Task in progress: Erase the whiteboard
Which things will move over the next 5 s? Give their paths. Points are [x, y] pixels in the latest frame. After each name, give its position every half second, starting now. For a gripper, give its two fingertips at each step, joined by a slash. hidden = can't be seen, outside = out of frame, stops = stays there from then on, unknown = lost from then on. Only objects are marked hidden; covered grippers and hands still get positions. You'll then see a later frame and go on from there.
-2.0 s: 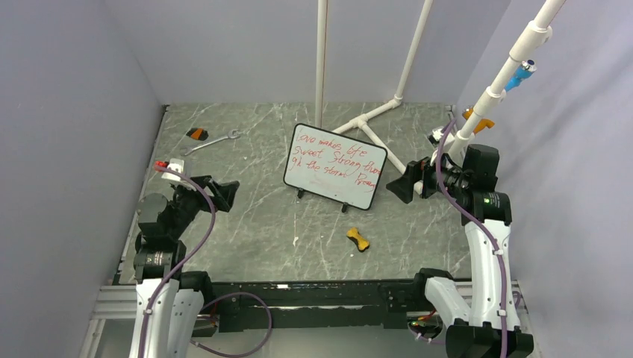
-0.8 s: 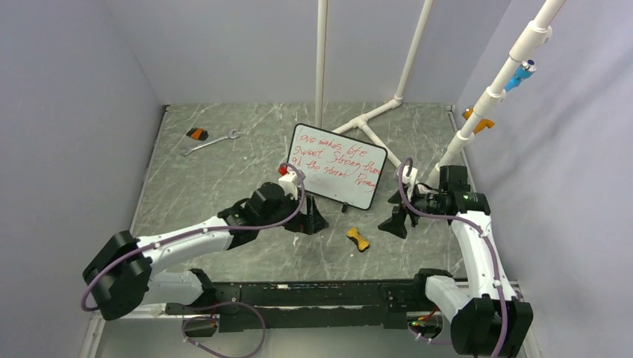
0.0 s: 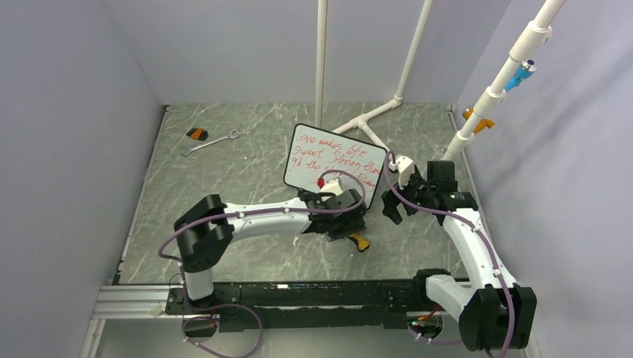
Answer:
whiteboard with red writing: [335, 166] [335, 166] [335, 166] [335, 166] [335, 166] [335, 166] [335, 166] [335, 166] [329, 163] [323, 160] [317, 169]
yellow and black eraser: [358, 239] [358, 239] [356, 239] [352, 237] [337, 230] [315, 215] [298, 206] [292, 206] [290, 206] [288, 206] [284, 202]
robot's left gripper: [343, 235]/[363, 228] [352, 240]/[369, 235] [350, 244]/[363, 240] [351, 241]/[358, 239] [337, 230]/[338, 230] [316, 218]/[317, 219] [299, 209]/[299, 209] [294, 208]/[294, 208] [292, 207]/[293, 207] [291, 208]/[292, 208] [274, 198]/[275, 198]
robot's right gripper: [384, 211]/[403, 193] [386, 209]/[407, 191] [386, 209]/[407, 191] [386, 209]/[406, 192] [380, 216]/[398, 197] [371, 199]/[390, 186] [364, 193]/[380, 185] [357, 187]/[367, 183] [358, 186]/[360, 186] [353, 179]/[353, 179] [353, 193]/[354, 193]

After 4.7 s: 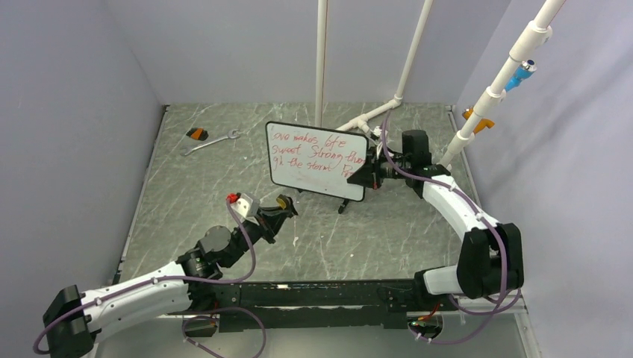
whiteboard with red writing: [316, 161] [318, 176] [320, 190] [322, 200] [322, 199] [322, 198] [322, 198] [320, 197] [320, 197] [319, 200] [318, 202]
yellow and black eraser: [287, 205] [281, 199] [276, 194] [271, 188] [270, 182] [274, 179] [273, 179] [271, 181] [279, 186] [260, 183] [255, 184]
robot's left gripper: [288, 207]/[288, 207] [264, 200]/[265, 200] [273, 201]/[274, 201] [268, 189]/[268, 189] [276, 186]/[277, 187] [267, 179]/[268, 179] [286, 189]/[287, 189] [269, 183]/[270, 183] [279, 191]/[279, 191] [261, 185]/[262, 185] [247, 182]/[248, 182]
robot's right gripper: [347, 179]/[348, 179] [360, 212]/[360, 211] [357, 213]/[357, 212] stops

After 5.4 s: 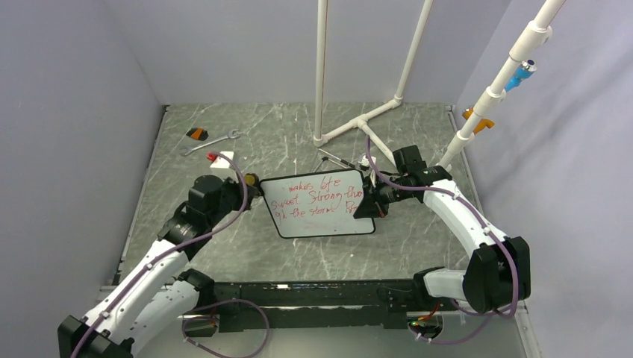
yellow and black eraser: [253, 185] [283, 187] [284, 184] [287, 183] [286, 180] [284, 178] [289, 182] [294, 184] [299, 186] [299, 186] [295, 178]
robot's left gripper: [255, 189]/[255, 189] [281, 189]/[281, 189] [282, 187]/[282, 187] [282, 182]/[283, 182] [301, 191]/[301, 191] [282, 181]/[283, 181] [299, 187]/[300, 188] [285, 185]/[285, 185] [290, 186]/[290, 187] [291, 189]/[292, 189] [292, 179]/[293, 179]

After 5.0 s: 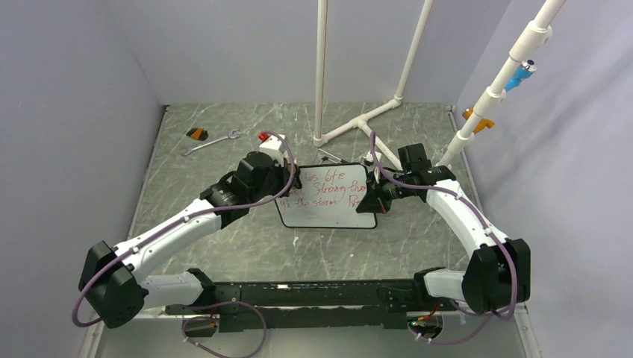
yellow and black eraser: [295, 177] [308, 177] [301, 174] [306, 179] [307, 183] [310, 183] [314, 182] [303, 179] [314, 180] [315, 175] [316, 173]
robot's left gripper: [293, 179]/[293, 179] [306, 180]/[307, 180] [299, 177]/[299, 177] [303, 178]/[304, 178] [302, 184]/[302, 184] [297, 182]/[298, 182] [313, 185]/[314, 186] [301, 183]/[302, 183] [312, 181]/[313, 181] [315, 177]/[316, 178] [309, 176]/[310, 176]

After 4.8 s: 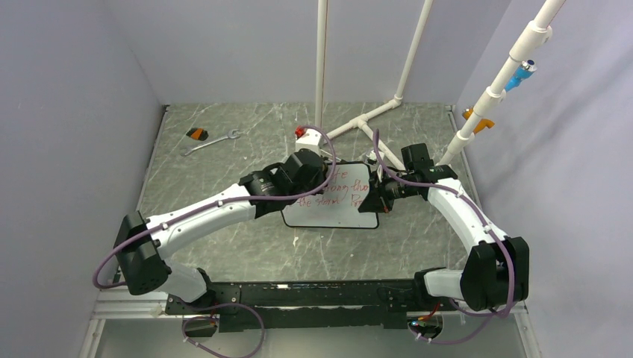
yellow and black eraser: [324, 174] [315, 175] [318, 178] [312, 179] [312, 179] [322, 180] [311, 178] [326, 178] [333, 174] [334, 172] [338, 170]
robot's left gripper: [319, 176]/[319, 176] [314, 181]/[315, 181] [307, 181]/[308, 181] [324, 185]/[325, 185] [306, 182]/[307, 182] [321, 182]/[322, 182] [307, 182]/[307, 182] [331, 180]/[332, 180] [323, 175]/[324, 175] [337, 175]/[338, 175] [328, 171]/[329, 171]

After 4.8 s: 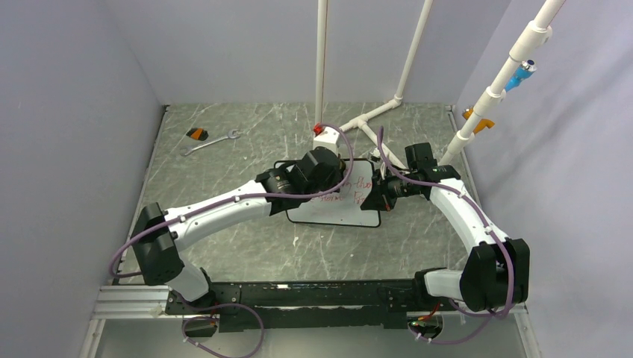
robot's left gripper: [336, 173]/[336, 174] [330, 171]/[331, 171] [331, 167]/[332, 167] [337, 171]/[338, 172] [329, 176]/[330, 176] [333, 179]/[334, 179] [323, 179]/[324, 179] [337, 182]/[337, 182] [326, 179]/[326, 179] [335, 175]/[336, 175] [343, 172]/[343, 172]

